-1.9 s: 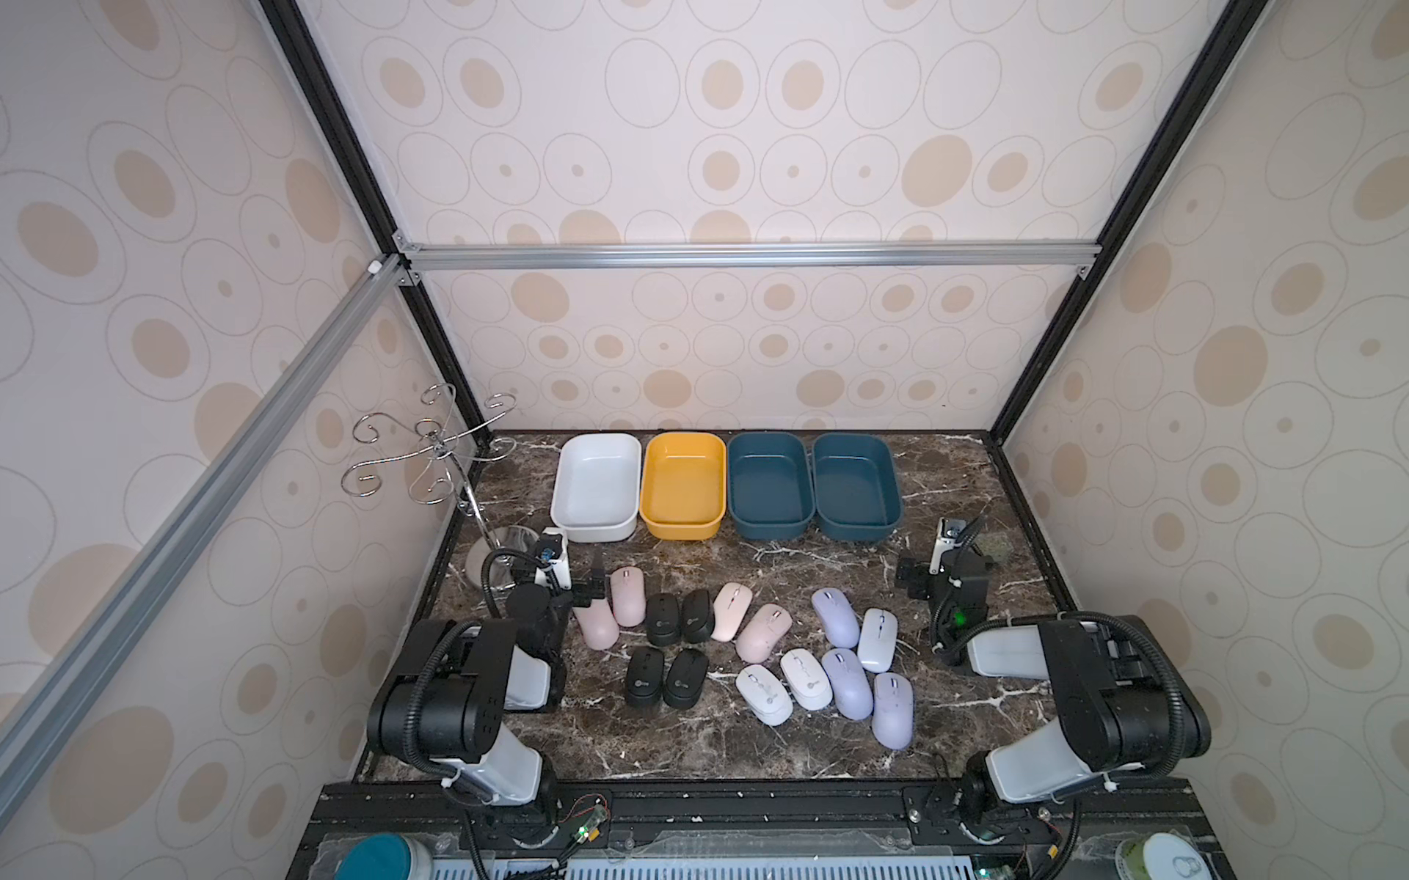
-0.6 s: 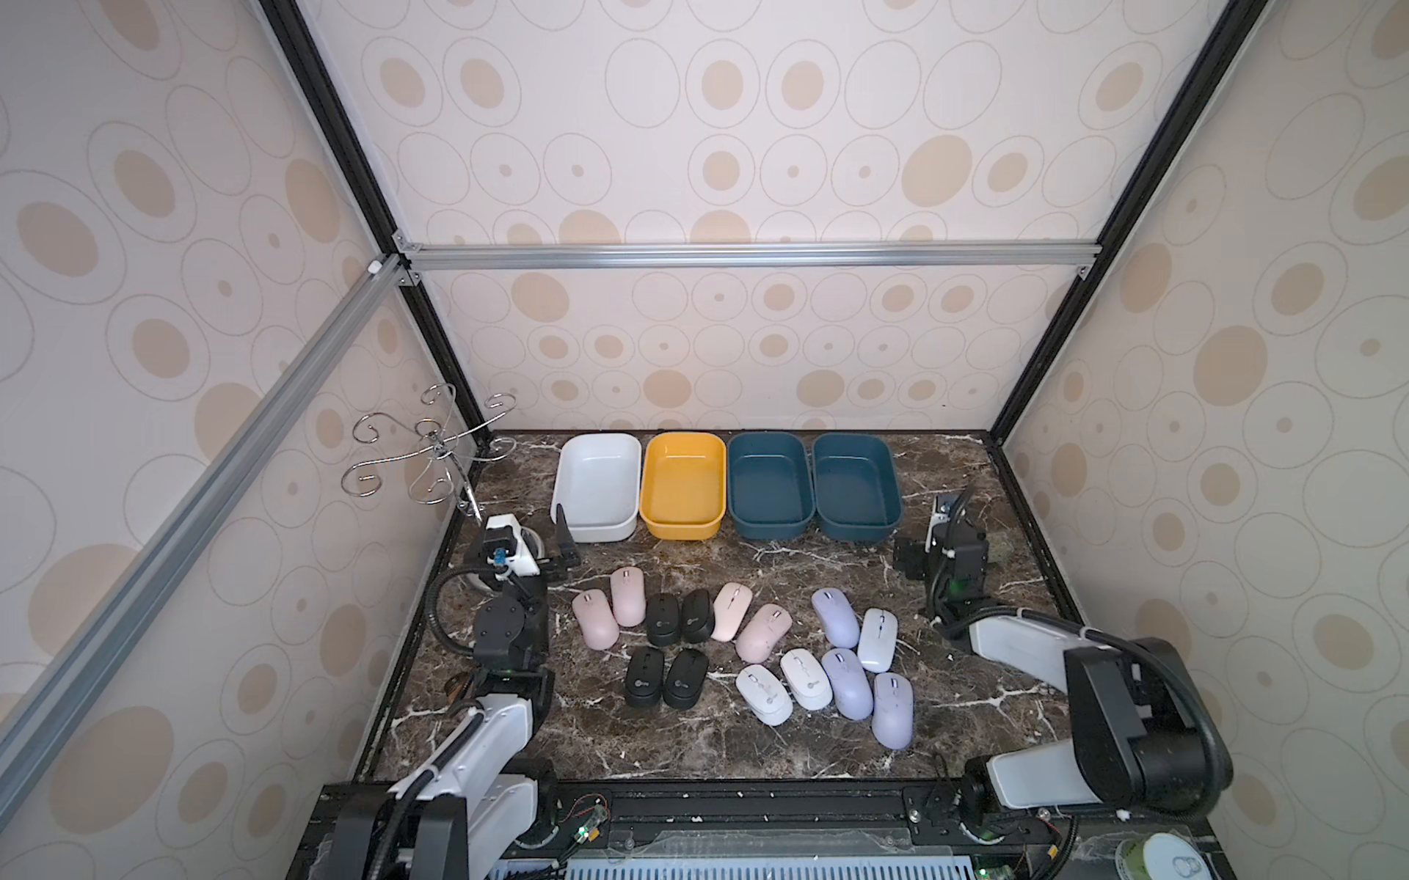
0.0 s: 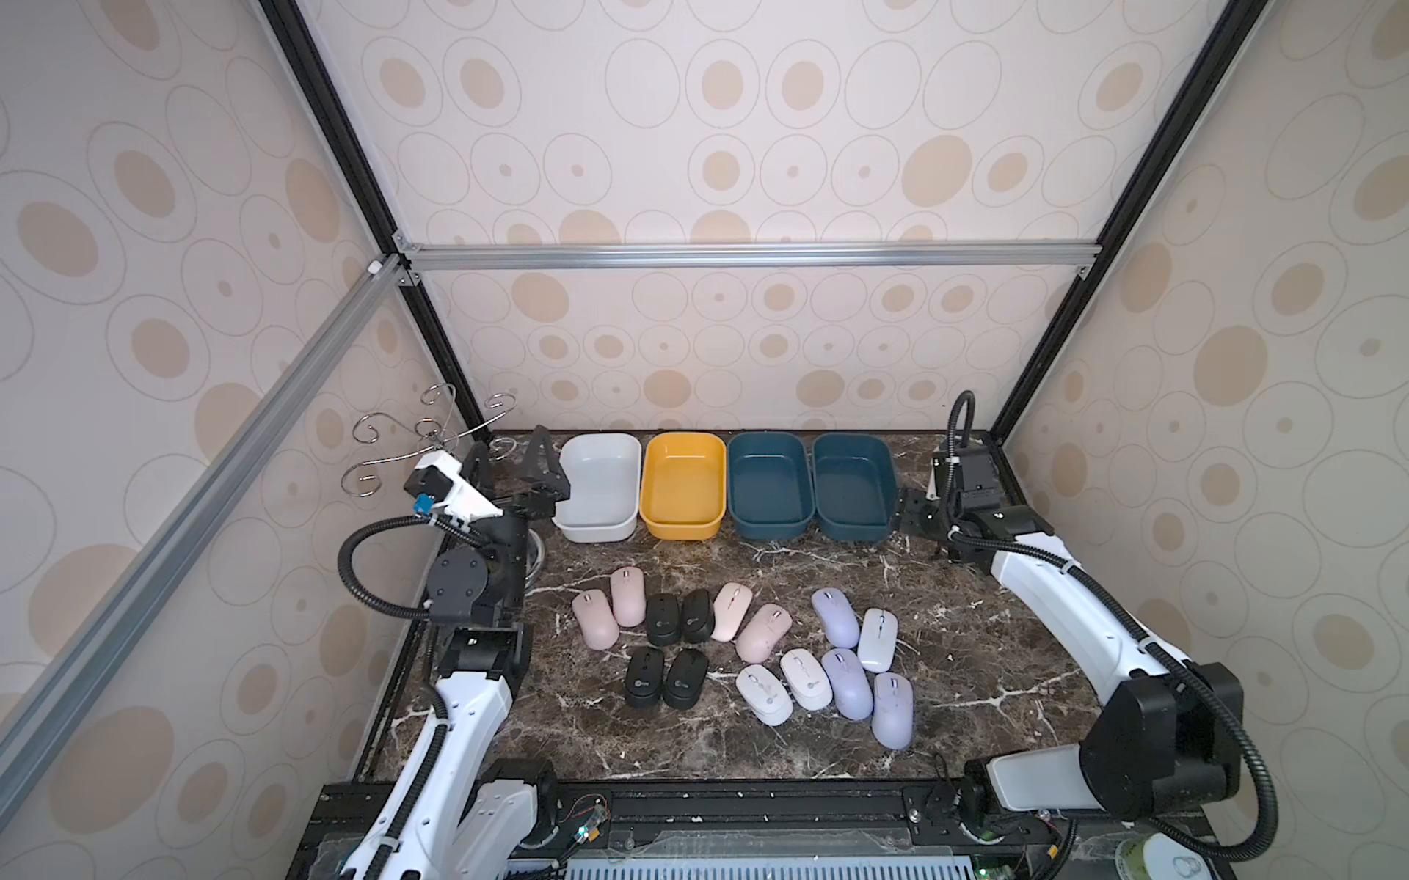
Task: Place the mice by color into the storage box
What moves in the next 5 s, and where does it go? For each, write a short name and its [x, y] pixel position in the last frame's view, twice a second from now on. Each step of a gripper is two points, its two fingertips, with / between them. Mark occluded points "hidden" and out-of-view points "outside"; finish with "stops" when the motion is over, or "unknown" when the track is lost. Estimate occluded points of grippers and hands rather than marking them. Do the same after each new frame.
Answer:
purple mouse: [834, 616] [834, 616] [834, 616] [836, 616] [838, 616] [838, 597] [841, 562] [853, 546] [865, 531] [853, 510] [845, 501]
left gripper: [480, 438]/[542, 429] [544, 429]/[594, 416] [590, 466]/[636, 453] [605, 471]/[644, 460] [614, 473]/[649, 464] stops
right gripper: [900, 519]/[938, 524] [782, 590]/[832, 581] [808, 603]/[859, 594] [815, 612]/[860, 604] [820, 618]/[860, 610] [820, 598]/[858, 591] [823, 561]/[861, 556] [834, 545]/[873, 542] [845, 529]/[885, 529] [835, 508]/[873, 508] [828, 499]/[865, 499]

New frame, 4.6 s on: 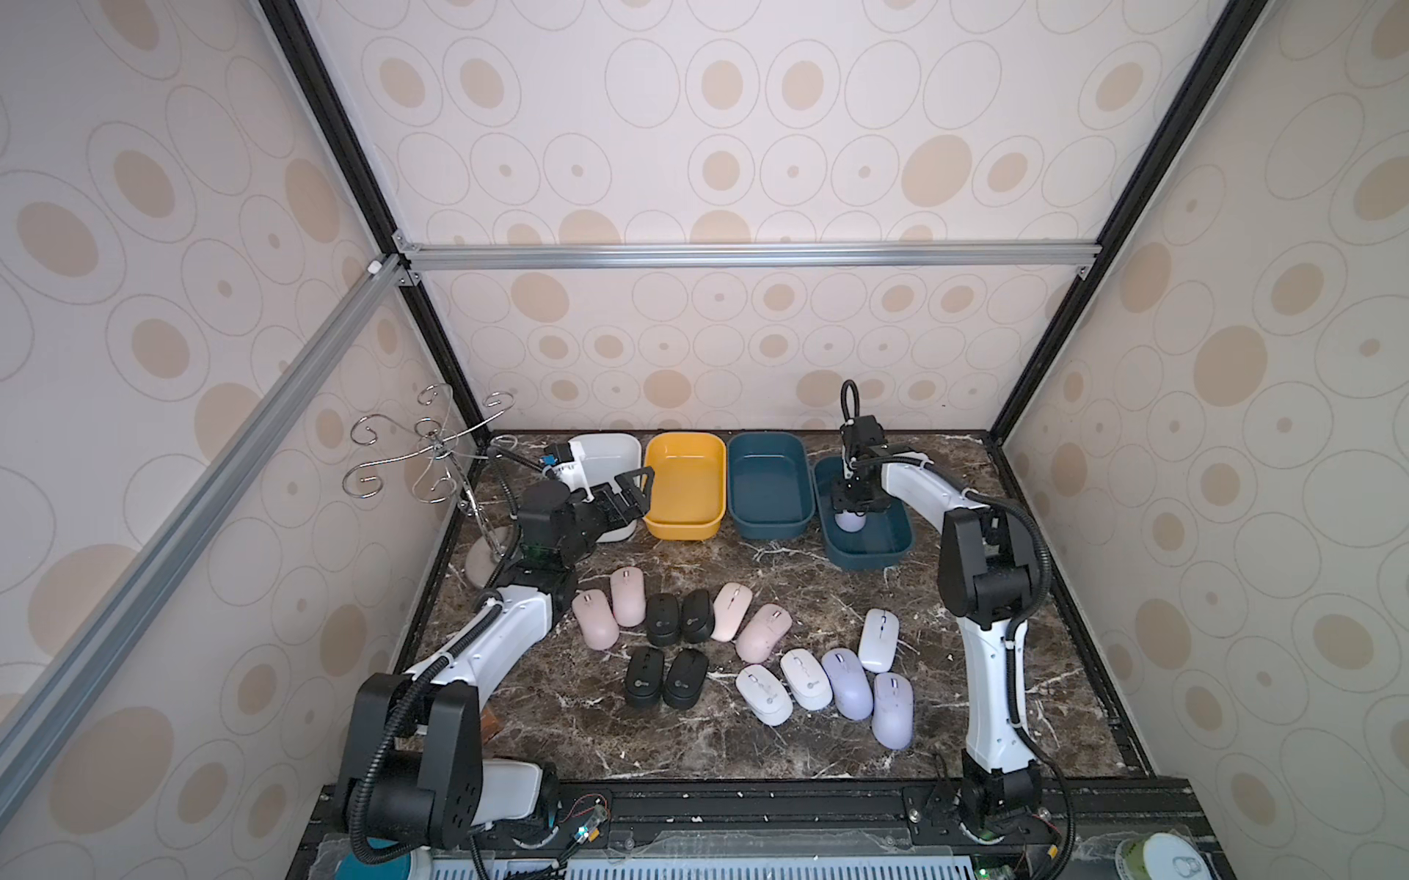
left gripper: [619, 477]/[654, 469] [620, 477]/[655, 470] [621, 477]/[656, 471] [621, 477]/[656, 471] [621, 477]/[656, 471] [622, 477]/[657, 471] [637, 482]/[672, 476] [695, 502]/[725, 499] stops
right gripper: [832, 504]/[870, 504] [827, 498]/[864, 498] [823, 493]/[859, 493] [830, 499]/[864, 498] [839, 506]/[872, 503] [840, 509]/[873, 507] [846, 528]/[882, 526] [853, 617]/[900, 612] [839, 685]/[885, 676] [832, 689]/[876, 678] [832, 689]/[872, 678]

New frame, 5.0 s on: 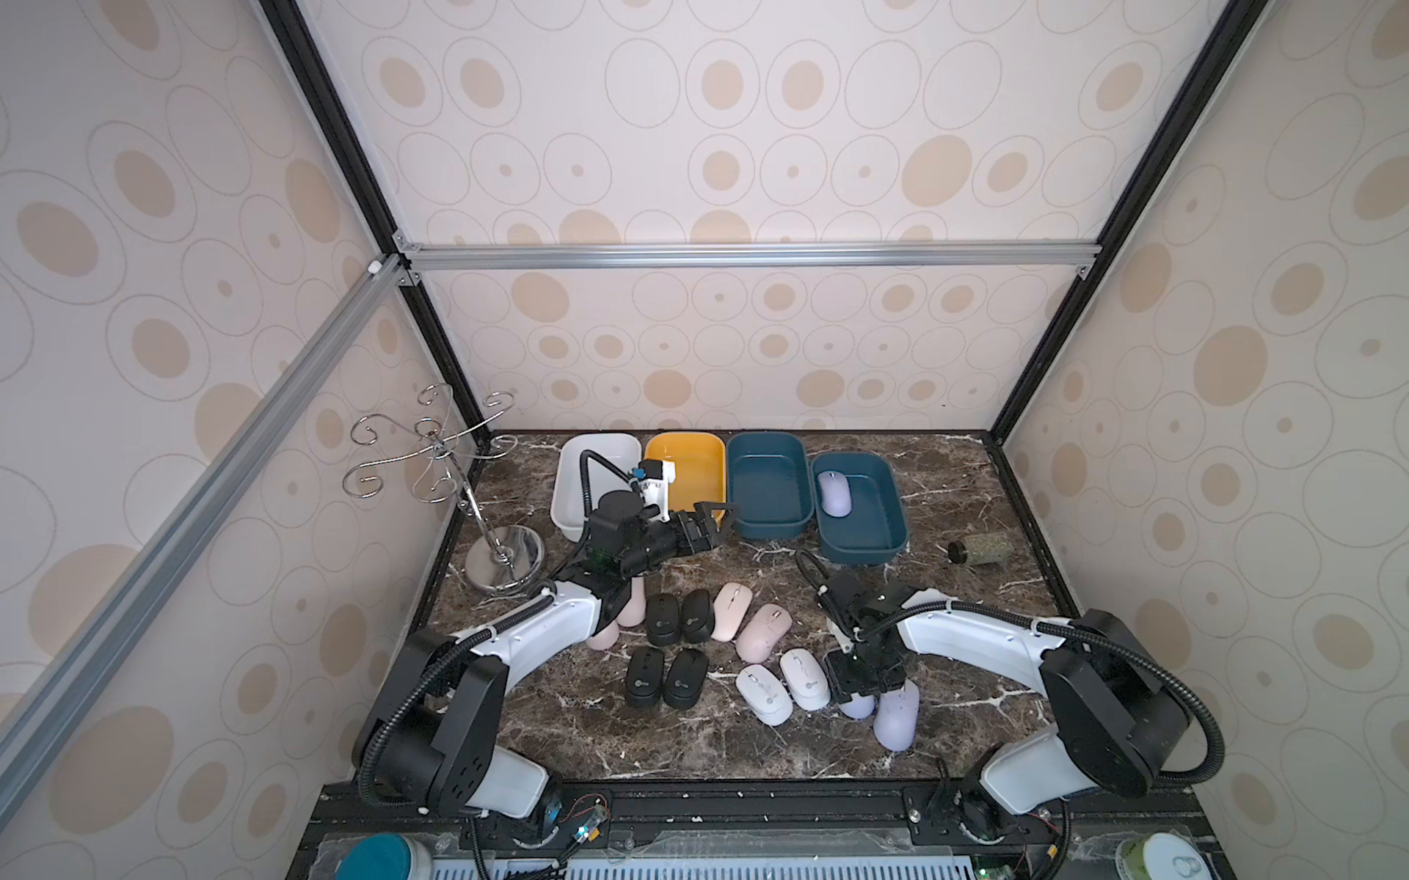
purple mouse: [850, 684] [854, 671] [843, 617] [840, 559] [865, 497] stops
right gripper: [832, 689]/[872, 678] [834, 673]/[876, 662] [825, 621]/[865, 611] [823, 563]/[862, 555] [847, 499]/[886, 495] [857, 487]/[893, 484] [854, 493]/[889, 491] [852, 493]/[887, 491] [852, 493]/[887, 491] [857, 496]/[892, 494] [859, 502]/[894, 499]

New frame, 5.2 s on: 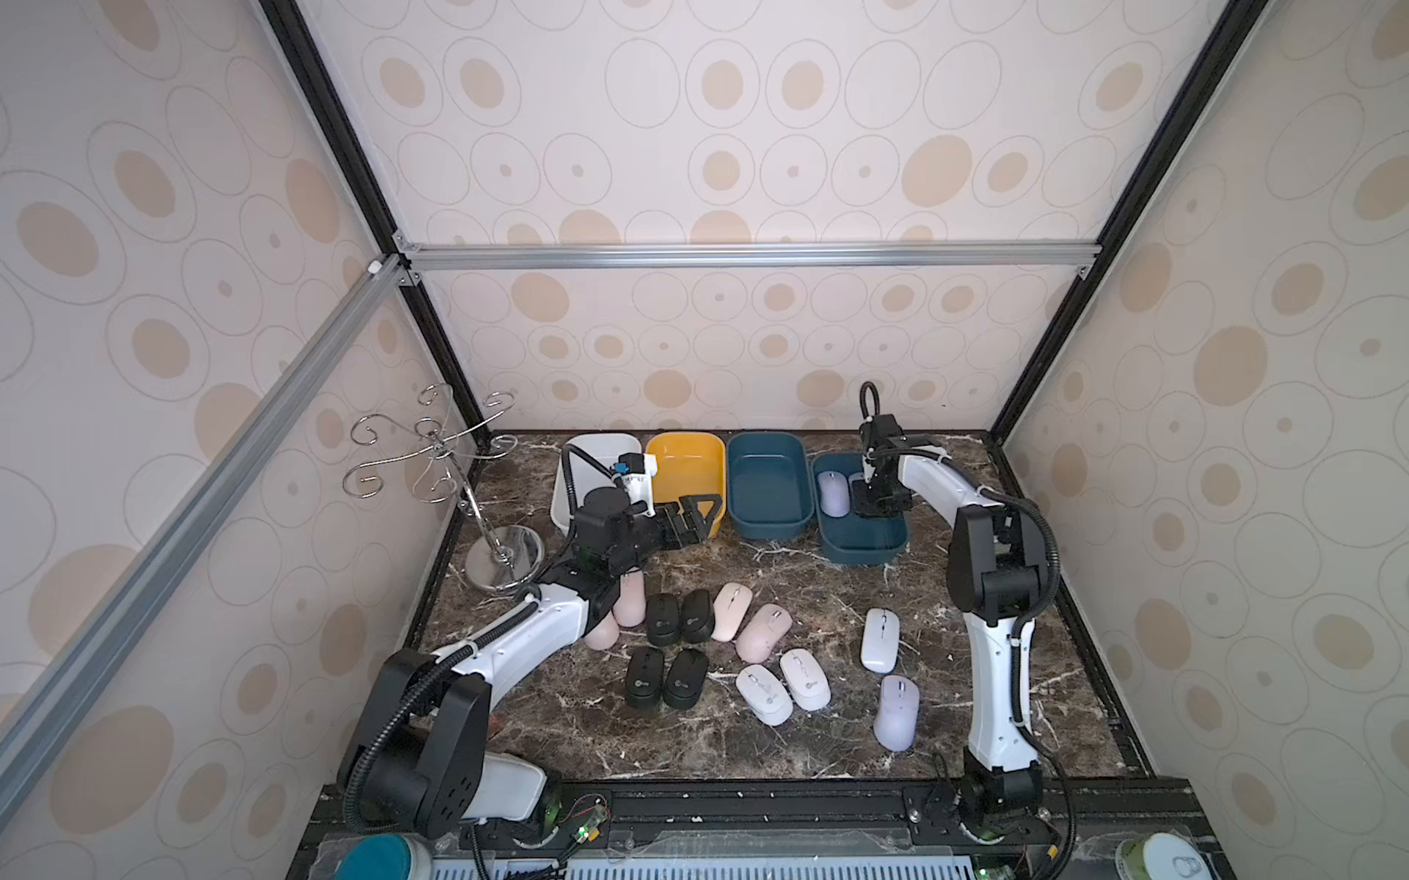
purple mouse: [896, 713] [896, 713] [896, 713] [896, 713] [896, 713] [893, 698] [877, 625] [861, 551] [863, 499] [852, 519] [848, 528]
left gripper: [687, 497]/[722, 497] [687, 497]/[722, 497] [698, 502]/[729, 499] [740, 539]/[766, 548] [737, 535]/[762, 541] [736, 533]/[760, 539] [727, 523]/[754, 528] [719, 514]/[747, 516] stops
right gripper: [859, 506]/[894, 502] [859, 497]/[894, 495] [903, 546]/[942, 546] [887, 658]/[940, 667] [873, 696]/[926, 704] [873, 683]/[917, 689] [858, 614]/[900, 616] [843, 544]/[883, 542] [845, 495]/[883, 493] [834, 513]/[872, 513] [830, 521]/[867, 524]

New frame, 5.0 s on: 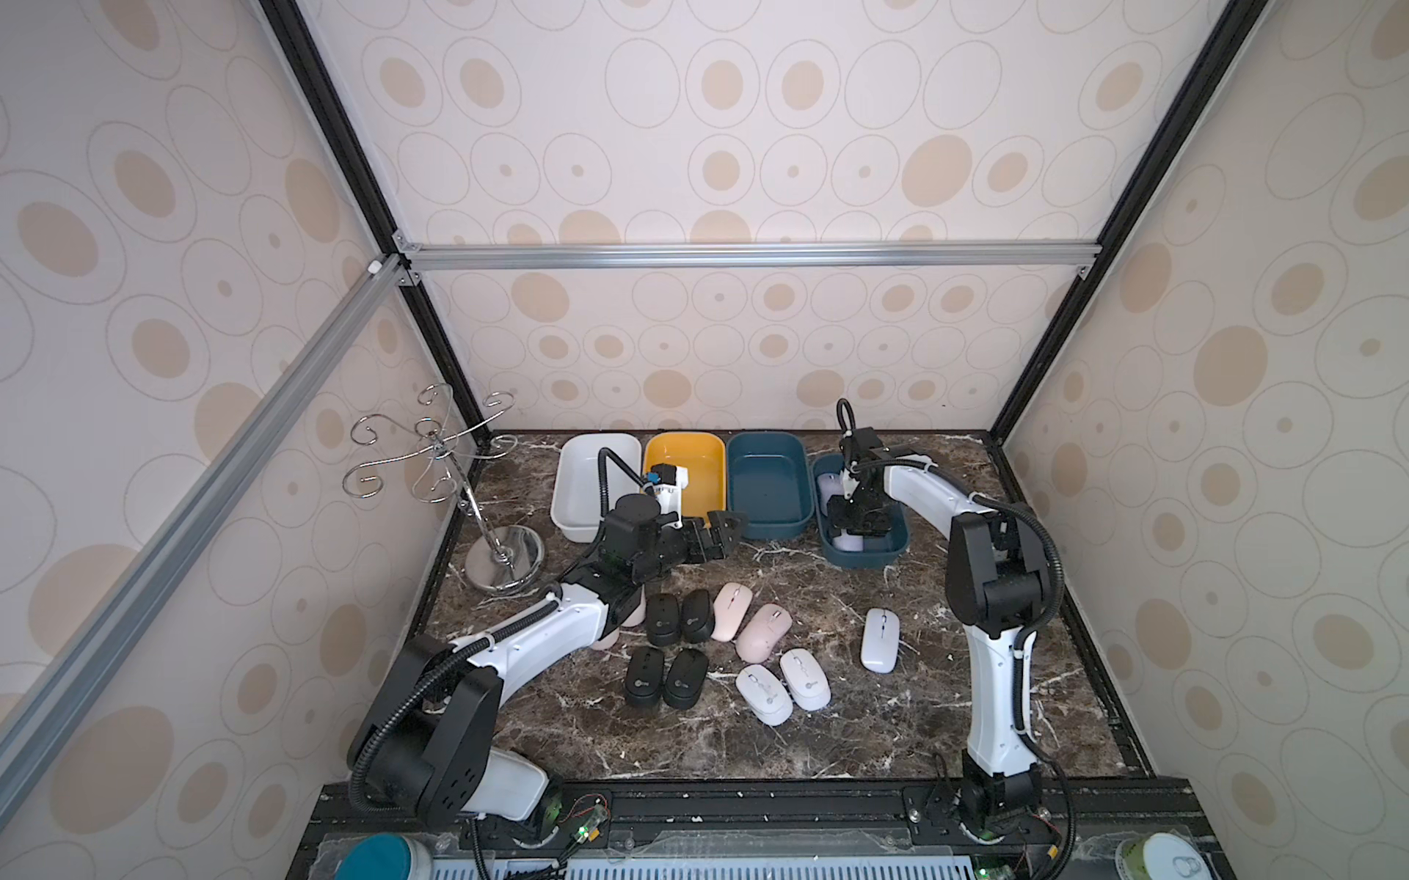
right gripper: [830, 521]/[867, 524] [826, 524]/[863, 526] [833, 522]/[872, 524] [871, 514]/[908, 518] [898, 510]/[930, 513] [896, 513]/[919, 515] [899, 514]/[917, 516] [901, 511]/[918, 513] [903, 501]/[922, 503] [904, 490]/[927, 493] [884, 490]/[907, 491]

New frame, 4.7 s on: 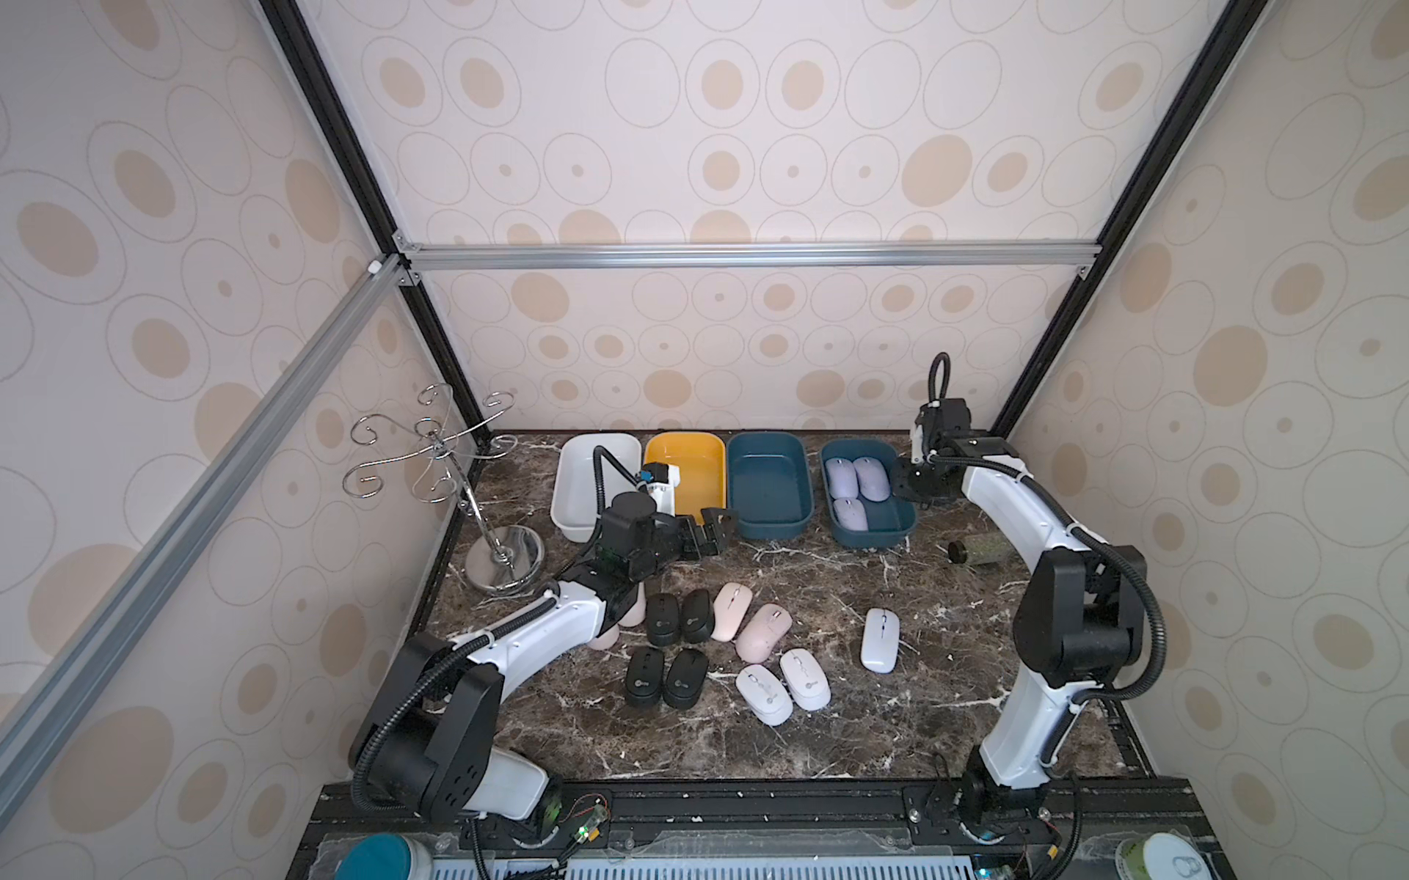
teal storage box: [768, 484] [769, 486] [770, 488] [771, 491] [779, 526] stops
left gripper: [707, 510]/[733, 510] [693, 502]/[722, 501] [679, 494]/[711, 491] [665, 486]/[700, 482] [665, 486]/[700, 482] [695, 504]/[726, 505] [724, 522]/[753, 527] [740, 531]/[767, 538] [737, 528]/[764, 532] [737, 528]/[763, 532] [726, 523]/[752, 526]
right gripper: [905, 486]/[929, 488] [870, 492]/[892, 494] [836, 498]/[856, 499] [801, 504]/[819, 504] [810, 541]/[826, 539] [830, 576]/[859, 575] [851, 611]/[892, 612] [863, 634]/[911, 636] [862, 637]/[909, 640] [863, 635]/[904, 639] [860, 617]/[900, 618]

